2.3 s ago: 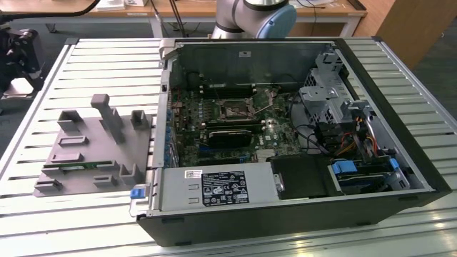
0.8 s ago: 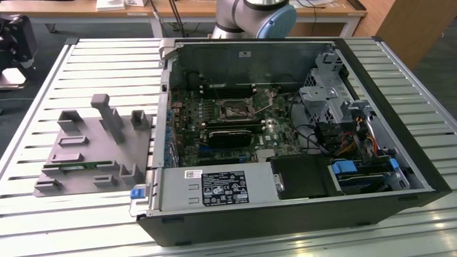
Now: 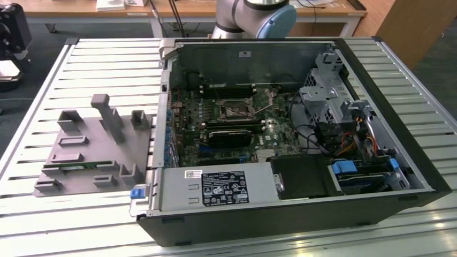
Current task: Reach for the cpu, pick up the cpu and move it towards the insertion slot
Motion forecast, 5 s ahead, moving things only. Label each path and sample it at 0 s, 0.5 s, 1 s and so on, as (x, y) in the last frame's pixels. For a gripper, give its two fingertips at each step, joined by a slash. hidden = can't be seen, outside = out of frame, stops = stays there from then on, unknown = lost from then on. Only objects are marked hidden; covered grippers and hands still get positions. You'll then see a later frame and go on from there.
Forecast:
square silver CPU chip: (5, 71) (7, 69) (11, 69) (16, 68) (21, 68) (28, 68) (35, 68) (42, 67) (48, 67) (54, 67) (59, 67)
gripper: (26, 71)/outside (26, 68)/outside (33, 68)/(3, 69) (38, 68)/(8, 69) (42, 68)/(12, 69) (48, 68)/(18, 69) (55, 67)/(25, 68) (61, 67)/(31, 68) (67, 67)/(38, 68) (73, 67)/(44, 68) (78, 67)/(49, 68)

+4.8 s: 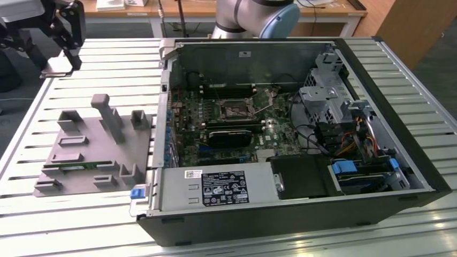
square silver CPU chip: (57, 67) (63, 67) (69, 66) (75, 66) (80, 66) (85, 66) (89, 66) (93, 66) (97, 66) (103, 66) (107, 65)
gripper: (76, 67)/(47, 68) (82, 67)/(53, 68) (87, 67)/(58, 68) (93, 66)/(64, 67) (98, 66)/(69, 67) (103, 66)/(75, 67) (107, 66)/(79, 67) (111, 66)/(82, 67) (115, 66)/(87, 67) (120, 66)/(92, 67) (125, 66)/(97, 67)

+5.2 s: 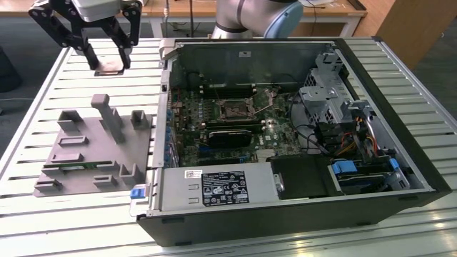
square silver CPU chip: (109, 65) (114, 65) (118, 65) (122, 65) (126, 64) (131, 64) (135, 64) (141, 64) (146, 64) (150, 64) (154, 64)
gripper: (126, 66)/(98, 67) (131, 66)/(103, 66) (135, 65)/(107, 66) (138, 65)/(111, 66) (142, 65)/(115, 66) (147, 65)/(119, 66) (151, 65)/(124, 66) (155, 65)/(128, 66) (161, 65)/(134, 66) (165, 65)/(138, 65) (169, 64)/(142, 65)

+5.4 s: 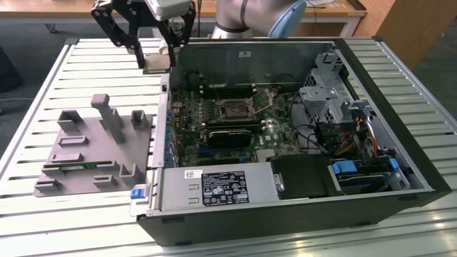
square silver CPU chip: (157, 64) (161, 63) (165, 63) (169, 63) (174, 63) (178, 62) (182, 62) (187, 62) (192, 62) (197, 61) (202, 61)
gripper: (172, 64)/(145, 65) (176, 64)/(149, 65) (180, 64)/(153, 65) (184, 64)/(157, 65) (188, 64)/(162, 65) (193, 64)/(167, 65) (196, 64)/(171, 65) (200, 64)/(174, 65) (205, 64)/(179, 64) (210, 63)/(184, 64) (215, 62)/(189, 63)

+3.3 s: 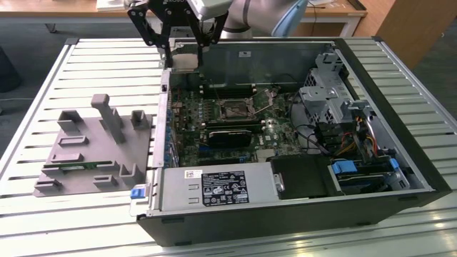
square silver CPU chip: (185, 62) (190, 62) (195, 61) (200, 61) (205, 61) (211, 60) (217, 60) (225, 60) (232, 60) (239, 59) (245, 59)
gripper: (199, 64)/(173, 65) (203, 64)/(177, 64) (208, 63)/(182, 64) (213, 63)/(187, 63) (217, 62)/(192, 63) (222, 61)/(197, 62) (229, 61)/(204, 62) (237, 61)/(212, 62) (244, 60)/(219, 61) (250, 60)/(226, 61) (256, 60)/(232, 61)

